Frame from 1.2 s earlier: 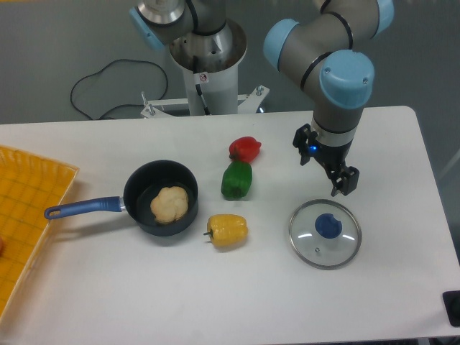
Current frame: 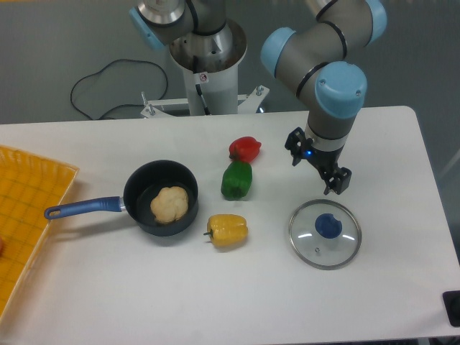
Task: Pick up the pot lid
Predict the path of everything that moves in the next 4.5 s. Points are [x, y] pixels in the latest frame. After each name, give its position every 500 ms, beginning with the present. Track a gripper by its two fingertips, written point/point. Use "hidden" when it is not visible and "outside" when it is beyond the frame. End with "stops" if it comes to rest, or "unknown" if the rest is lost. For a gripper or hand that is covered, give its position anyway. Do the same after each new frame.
glass pot lid with blue knob: [325, 234] [325, 234] [325, 234] [325, 234] [325, 234] [325, 234] [325, 234] [326, 234] [327, 233] [330, 222]
gripper: [327, 190]/[298, 164] [339, 208]/[307, 184] [346, 225]/[314, 202] [343, 229]/[311, 206] [344, 234]/[313, 211] [344, 237]/[313, 214] [345, 239]/[315, 217] [340, 237]/[319, 221] [337, 235]/[321, 222] [339, 224]/[324, 212]

